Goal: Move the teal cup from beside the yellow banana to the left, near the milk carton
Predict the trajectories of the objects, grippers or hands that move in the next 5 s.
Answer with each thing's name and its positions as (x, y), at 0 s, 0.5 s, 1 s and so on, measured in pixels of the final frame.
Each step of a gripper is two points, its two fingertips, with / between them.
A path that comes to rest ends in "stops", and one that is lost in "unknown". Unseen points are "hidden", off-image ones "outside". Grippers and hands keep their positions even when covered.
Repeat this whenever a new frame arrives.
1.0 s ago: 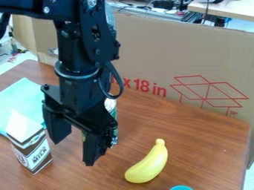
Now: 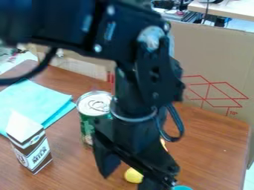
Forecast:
teal cup: (181, 189) hidden hidden hidden hidden (153, 189) (60, 188) (60, 179) (73, 180) (67, 188) (65, 184)
black robot gripper: (106, 177)/(143, 189) (128, 187)/(165, 189) (138, 189)/(174, 189) (144, 189)/(174, 189) (156, 189)/(162, 189) (131, 189)/(138, 189) (41, 183)/(48, 189) (43, 173)/(50, 177) (57, 174)/(64, 178) (49, 183)/(62, 189) (35, 158)/(64, 174)

